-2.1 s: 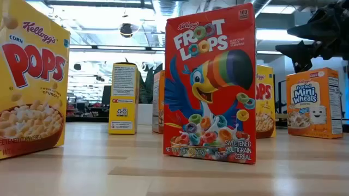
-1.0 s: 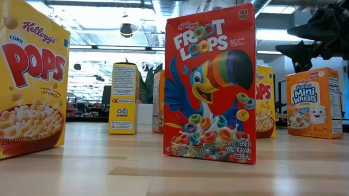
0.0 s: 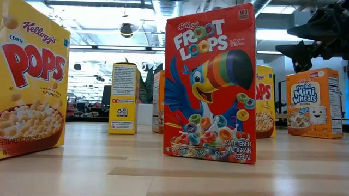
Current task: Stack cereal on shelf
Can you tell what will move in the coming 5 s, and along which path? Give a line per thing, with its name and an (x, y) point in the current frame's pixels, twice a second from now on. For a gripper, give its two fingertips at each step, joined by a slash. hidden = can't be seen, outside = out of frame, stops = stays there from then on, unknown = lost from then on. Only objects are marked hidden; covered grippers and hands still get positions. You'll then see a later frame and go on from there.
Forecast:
right gripper: (275, 47)/(287, 32) (275, 47)/(287, 32) (275, 47)/(287, 32) (275, 47)/(287, 32) (275, 47)/(287, 32) (275, 47)/(287, 32) (275, 47)/(287, 32) (275, 47)/(287, 32) (274, 48)/(285, 32) (273, 48)/(283, 30) (272, 47)/(277, 26)

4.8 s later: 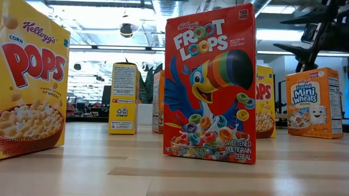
orange Mini Wheats cereal box: (314, 103) (314, 103) (314, 103) (314, 103) (314, 103) (314, 103) (314, 103) (314, 103) (314, 103) (314, 103) (308, 99)
left gripper: outside outside (69, 20)/(59, 44) (71, 20)/(60, 44) (73, 19)/(62, 45) (75, 19)/(63, 46) (75, 21)/(63, 47) (73, 27)/(61, 51) stops
right gripper: (273, 45)/(280, 22) (270, 52)/(274, 31) (303, 33)/(300, 29) (306, 35)/(301, 30) (309, 38)/(301, 31) (316, 41)/(305, 33) (326, 53)/(315, 39) (310, 64)/(297, 57) (298, 77)/(312, 77) (302, 81)/(314, 81) (304, 78)/(308, 77)

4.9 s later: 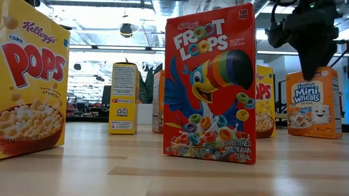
orange Mini Wheats cereal box: (314, 102) (286, 85) (260, 72) hidden hidden hidden hidden hidden hidden hidden hidden
right gripper: (308, 81)/(313, 81) (286, 65)/(290, 65) (263, 54)/(267, 53) (240, 67)/(244, 66) (238, 79)/(242, 78) (242, 86)/(245, 85) (241, 87)/(247, 86) (240, 80)/(249, 79) (242, 75)/(251, 74) (247, 80)/(255, 79) (252, 85)/(260, 84)

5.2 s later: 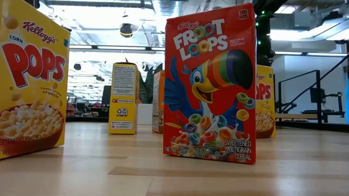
right gripper: (254, 87)/(261, 86) (255, 88)/(262, 87) (256, 88)/(264, 87) (257, 86)/(265, 85) (258, 84)/(266, 82) (275, 67)/(277, 61) (298, 42)/(293, 33) outside outside outside outside

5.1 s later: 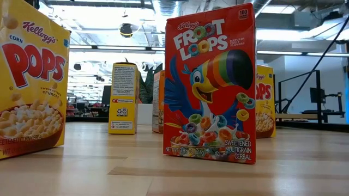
left gripper: (71, 32)/(61, 54) (71, 32)/(61, 54) (71, 32)/(61, 54) (71, 32)/(61, 54) (72, 23)/(62, 46) (73, 11)/(63, 36) (74, 2)/(64, 28) stops
right gripper: outside outside outside (265, 50)/(269, 48) (251, 57)/(255, 55) (233, 66)/(237, 65) (218, 74)/(223, 73) (219, 79)/(223, 77) (219, 83)/(224, 82) (219, 85)/(225, 84) (218, 82)/(228, 81)

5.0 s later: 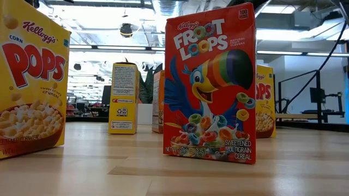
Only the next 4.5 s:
right gripper: (218, 82)/(228, 81) (220, 54)/(231, 53) (236, 35)/(232, 35) (254, 43)/(238, 43) (261, 64)/(244, 64) (259, 74)/(249, 74) (240, 59)/(235, 59) (219, 54)/(215, 54) (210, 66)/(205, 66) (204, 82)/(200, 82)

